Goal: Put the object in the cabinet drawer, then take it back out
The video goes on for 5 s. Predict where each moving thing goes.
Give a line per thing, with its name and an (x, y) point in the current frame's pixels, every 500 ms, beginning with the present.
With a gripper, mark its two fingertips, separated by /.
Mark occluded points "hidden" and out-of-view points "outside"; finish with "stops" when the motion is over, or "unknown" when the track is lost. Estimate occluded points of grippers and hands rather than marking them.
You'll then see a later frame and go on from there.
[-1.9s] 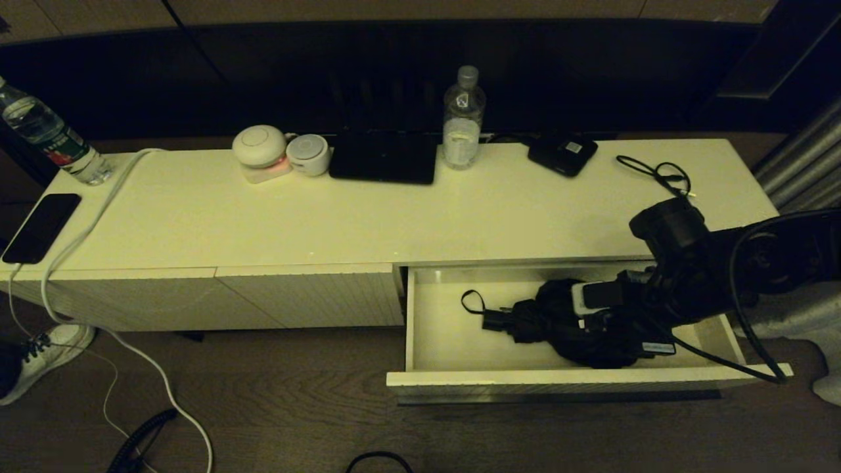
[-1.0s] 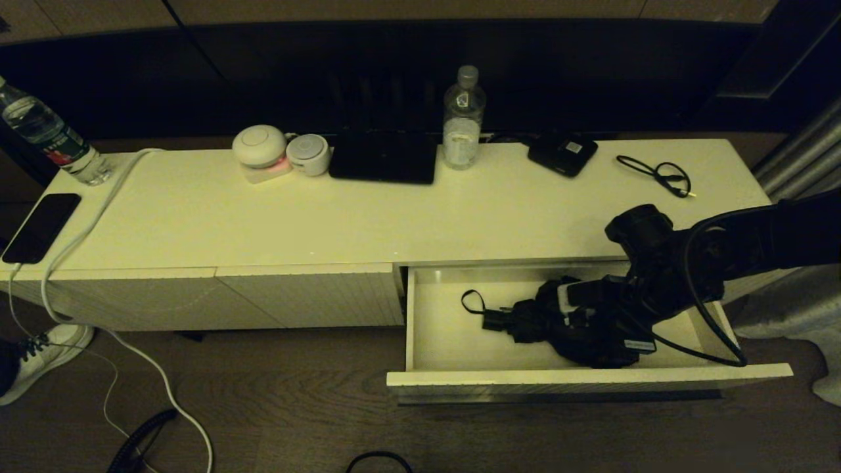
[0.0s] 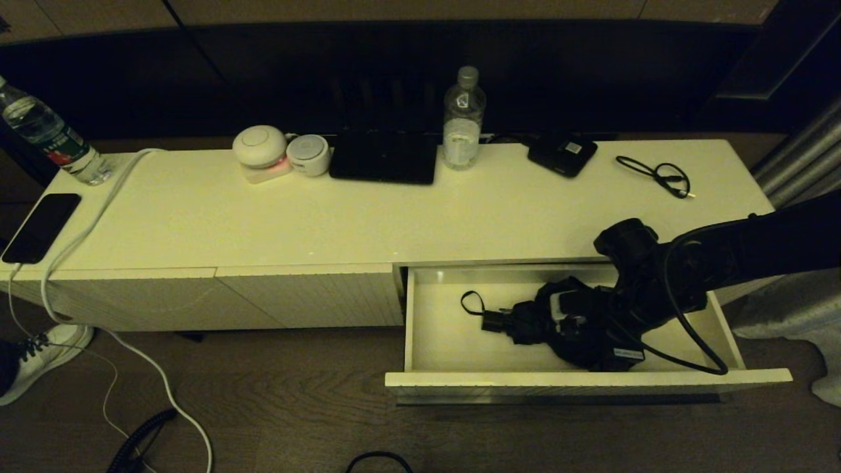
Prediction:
black folding umbrella: (574, 323) (574, 323) (573, 325) (574, 327) (579, 327) (593, 327) (610, 319) (622, 302) (591, 258) (548, 241) (536, 227)
robot's right gripper: (592, 376)/(585, 318) (591, 376)/(585, 320) (588, 362)/(584, 332) (585, 346)/(585, 345) (590, 339)/(590, 337) (609, 334)/(609, 332) (623, 325)/(623, 323) (637, 307)/(638, 305) (602, 261)/(604, 260) (537, 233)/(539, 233) (532, 206)/(534, 206)

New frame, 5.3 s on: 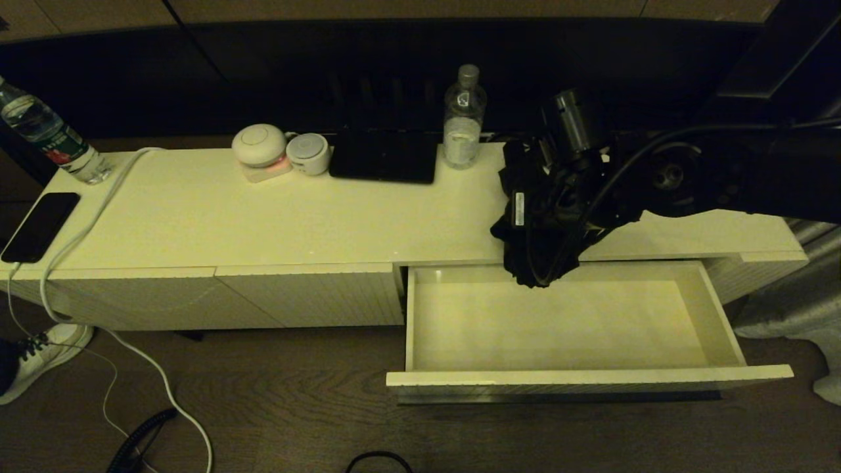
black folding umbrella: (539, 217) (537, 209) (532, 197) stops
robot's right gripper: (535, 211)/(536, 211) (530, 206)/(532, 207) (526, 188)/(527, 188) (526, 182)/(528, 182) (524, 187)/(535, 187) (508, 177)/(553, 176) (545, 206)/(616, 185) (643, 308)/(673, 265) (708, 421)/(709, 418) (692, 468)/(693, 466) (633, 428)/(634, 427)

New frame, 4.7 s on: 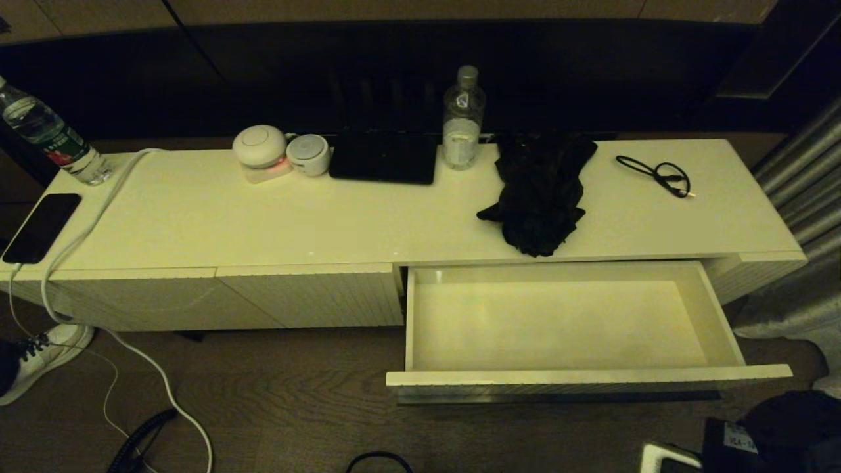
white cabinet drawer: (572, 330) (572, 330) (572, 330) (572, 330) (572, 330) (571, 329) (569, 317) (566, 305) (563, 293) (561, 282) (558, 271)
robot's right gripper: (657, 449)/(657, 447) (627, 409)/(627, 407) (638, 422)/(639, 421) (630, 428)/(631, 427) (613, 417)/(614, 416) (602, 400)/(603, 399) (587, 374)/(589, 373) (578, 358)/(579, 357) (574, 339)/(576, 339) (569, 322)/(570, 321) (564, 305)/(565, 305)

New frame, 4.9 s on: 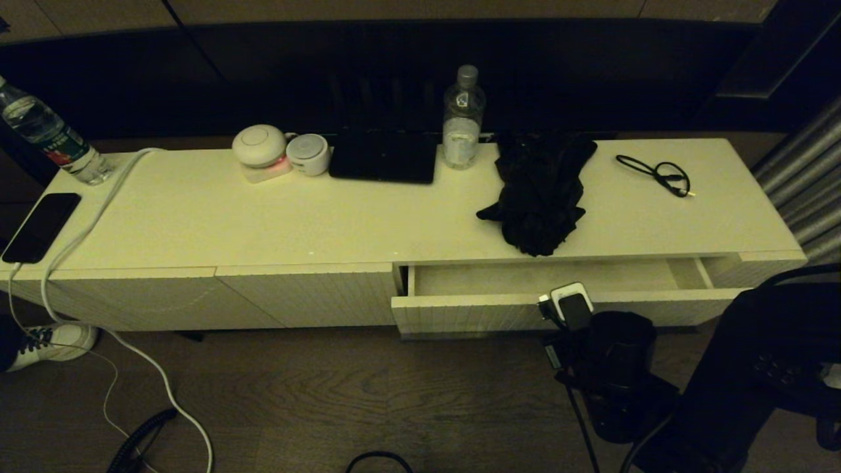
white cabinet drawer: (559, 273) (557, 266) (555, 260) (553, 253) stops
robot's right gripper: (566, 309)/(567, 309) (562, 299)/(563, 298) (555, 293)/(556, 292) (545, 289)/(546, 289) (542, 282)/(543, 282) (545, 280)/(547, 280) (586, 289)/(587, 288) (673, 292)/(675, 292) (799, 327)/(801, 327) outside outside

